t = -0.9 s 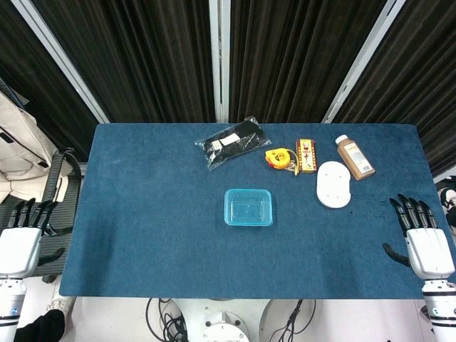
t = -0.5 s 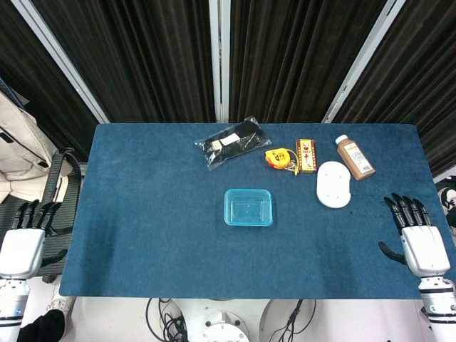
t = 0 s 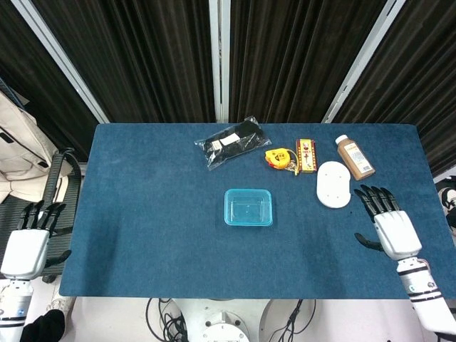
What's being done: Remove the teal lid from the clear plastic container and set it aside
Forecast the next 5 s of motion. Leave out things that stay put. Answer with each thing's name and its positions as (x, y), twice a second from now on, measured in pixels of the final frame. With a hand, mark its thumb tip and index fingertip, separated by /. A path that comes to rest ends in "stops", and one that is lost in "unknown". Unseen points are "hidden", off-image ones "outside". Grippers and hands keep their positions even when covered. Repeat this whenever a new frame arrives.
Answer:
teal plastic lid: (248, 207) (248, 207) (235, 206) (215, 204) (215, 204) (215, 204) (217, 204) (224, 212) (231, 219) stops
clear plastic container: (248, 208) (248, 208) (235, 207) (215, 204) (215, 204) (215, 204) (217, 204) (224, 213) (231, 220) stops
left robot hand: (71, 252)/(66, 204) (74, 251)/(69, 204) (79, 249)/(76, 202) (111, 241)/(118, 195) (171, 229)/(193, 186) (194, 223)/(218, 182) (199, 222)/(222, 182) (208, 230)/(228, 190) (216, 238)/(235, 198) stops
right robot hand: (356, 234)/(354, 190) (295, 214)/(282, 175) (260, 212)/(241, 175) (254, 211)/(233, 174) (312, 206)/(302, 164) (334, 215)/(328, 172) (321, 222)/(313, 180) (286, 234)/(275, 195) (259, 245)/(244, 209) (252, 246)/(235, 213) (250, 246)/(230, 213)

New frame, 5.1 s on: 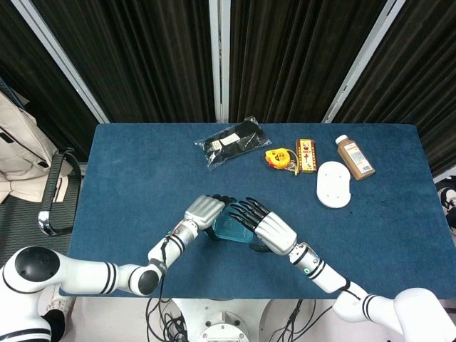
teal plastic lid: (233, 222) (232, 223) (232, 223) (233, 220) (233, 218) (235, 219) (235, 217) (237, 213) (245, 206) (272, 198) (284, 197)
left robot hand: (218, 240)/(237, 200) (217, 241)/(236, 201) (216, 240)/(235, 201) (215, 240)/(235, 200) (216, 240)/(236, 199) (218, 240)/(239, 198) (216, 239)/(238, 197) (211, 235)/(233, 190) (199, 224)/(215, 177) (172, 211)/(181, 163) (131, 210)/(130, 162)
right robot hand: (249, 246)/(229, 213) (248, 246)/(226, 214) (247, 246)/(224, 215) (247, 244)/(224, 212) (247, 242)/(228, 213) (250, 241)/(240, 226) (251, 238)/(245, 228) (256, 233)/(252, 226) (268, 226)/(264, 221) (291, 220)/(288, 214) (312, 226)/(302, 186)

